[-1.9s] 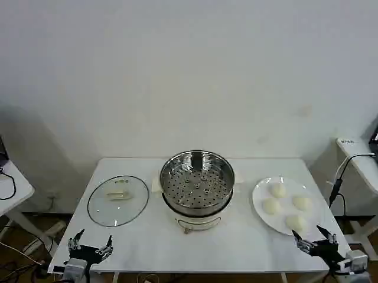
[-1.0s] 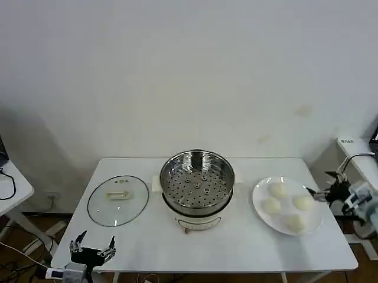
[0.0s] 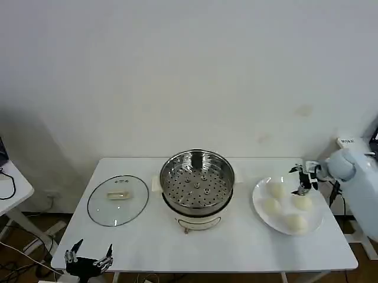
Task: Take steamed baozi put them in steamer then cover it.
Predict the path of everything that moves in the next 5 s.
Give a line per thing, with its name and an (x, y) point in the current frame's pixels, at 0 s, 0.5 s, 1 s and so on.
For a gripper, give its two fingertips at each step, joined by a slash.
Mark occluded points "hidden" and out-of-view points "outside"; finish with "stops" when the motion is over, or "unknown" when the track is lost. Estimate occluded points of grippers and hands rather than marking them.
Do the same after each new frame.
white baozi: (278, 190) (278, 190) (278, 190) (278, 190) (277, 189) (278, 184) (280, 172) (263, 141) (227, 131) (206, 146) (193, 156)
robot's right gripper: (287, 191)/(284, 174) (284, 195)/(280, 178) (279, 197)/(275, 181) (280, 199)/(275, 184) (279, 199)/(275, 184) (280, 195)/(277, 185) (277, 172)/(275, 161) (250, 142)/(246, 130) (223, 142)/(212, 133) (207, 151)/(194, 148) (201, 161)/(188, 160)

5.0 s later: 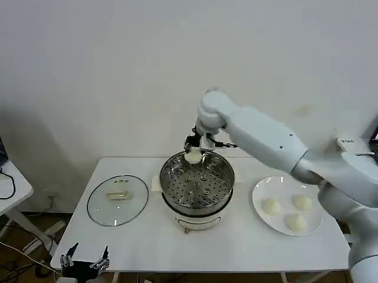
white baozi: (193, 156) (193, 166) (194, 168) stops
robot's left gripper: (82, 238)/(108, 241) (80, 240)/(106, 243) (80, 240)/(105, 242) (81, 239)/(106, 242) (84, 238)/(109, 240) (89, 232)/(114, 236) (94, 228)/(119, 232) (94, 229)/(118, 233) (92, 230)/(116, 234) stops
robot's right gripper: (201, 161)/(188, 160) (199, 169)/(187, 167) (203, 170)/(187, 168) (204, 170)/(187, 166) (209, 164)/(190, 157) (232, 163)/(217, 149) (275, 182)/(267, 163) (291, 203)/(285, 183) (281, 208)/(276, 190) (270, 210)/(266, 193) (270, 214)/(266, 197)

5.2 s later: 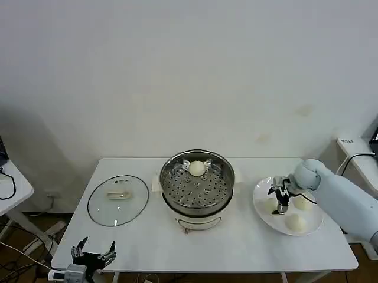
white baozi: (272, 206) (272, 205) (270, 204) (271, 194) (256, 171) (224, 167) (195, 166) (183, 176) (178, 180) (176, 182) (175, 183)
robot's left gripper: (92, 233)/(115, 236) (92, 233)/(115, 236) (92, 233)/(116, 236) (94, 231)/(118, 234) (93, 227)/(116, 230) (92, 224)/(116, 226) (90, 222)/(114, 225) stops
robot's right gripper: (270, 214)/(266, 197) (268, 210)/(267, 200) (270, 208)/(268, 199) (269, 194)/(268, 185) (249, 172)/(248, 162) (215, 163)/(213, 153) (188, 173)/(186, 164) (178, 183)/(176, 174) (175, 186)/(173, 177) (174, 190)/(170, 172) (184, 182)/(180, 164)

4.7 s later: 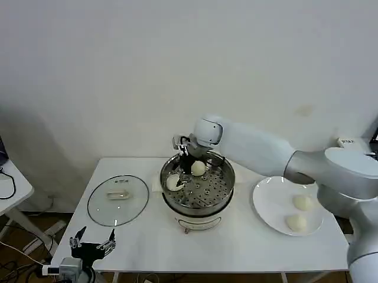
white baozi: (296, 222) (296, 222) (296, 222) (296, 222) (296, 222) (296, 222) (296, 222) (296, 222) (296, 220) (295, 217) (294, 214)
robot's left gripper: (90, 222)/(114, 224) (91, 221)/(115, 223) (95, 221)/(120, 224) (98, 222)/(122, 225) (97, 224)/(120, 227) (97, 226)/(120, 228) (96, 226)/(119, 229) (94, 227)/(117, 229) (94, 227)/(117, 229) (95, 227)/(117, 230) (95, 224)/(118, 227)
robot's right gripper: (174, 186)/(171, 169) (198, 179)/(194, 160) (250, 186)/(245, 166) (287, 215)/(282, 196) (301, 226)/(294, 207) (303, 230)/(295, 211) (301, 231)/(294, 213) (297, 231)/(290, 213) (297, 231)/(290, 214) (296, 228)/(292, 218) (294, 220)/(291, 210)

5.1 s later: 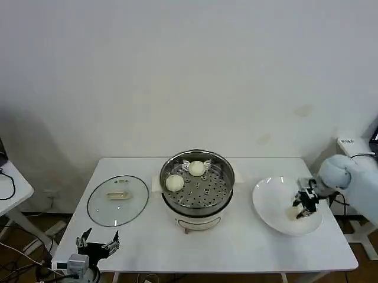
white baozi: (294, 213) (261, 179) (228, 167) (207, 176) (195, 189) (195, 195) stops
robot's left gripper: (95, 224)/(118, 226) (93, 224)/(116, 226) (88, 227)/(113, 229) (86, 227)/(111, 228) (85, 227)/(110, 228) (86, 227)/(111, 228) (86, 227)/(111, 228) (87, 227)/(112, 228) (87, 226)/(112, 227) (92, 221)/(116, 222) (98, 221)/(122, 223)
robot's right gripper: (291, 214)/(288, 204) (259, 175)/(254, 165) (226, 172)/(217, 164) (208, 185)/(197, 181) (201, 194)/(191, 192) (201, 201)/(191, 200) (207, 204)/(187, 202) (207, 200)/(187, 198) (210, 188)/(190, 183) (234, 181)/(219, 167) (286, 190)/(277, 172)

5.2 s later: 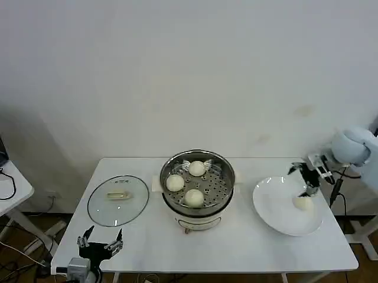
white baozi: (303, 202) (303, 202) (303, 202) (303, 202) (303, 202) (303, 202) (303, 202) (302, 199) (296, 183) (262, 162) (230, 152)
robot's left gripper: (97, 222)/(121, 225) (97, 225)/(121, 227) (96, 228)/(120, 230) (94, 230)/(117, 232) (95, 231)/(118, 233) (95, 231)/(118, 233) (95, 231)/(118, 233) (95, 230)/(118, 232) (94, 224)/(118, 226) (92, 221)/(116, 222) (92, 217)/(116, 219)
robot's right gripper: (299, 200)/(291, 181) (312, 208)/(305, 190) (307, 209)/(302, 192) (304, 210)/(299, 193) (302, 211)/(297, 194) (305, 212)/(299, 196) (305, 212)/(300, 197) (305, 208)/(300, 194) (299, 191)/(295, 176) (257, 170)/(253, 154) (221, 164)/(217, 147)

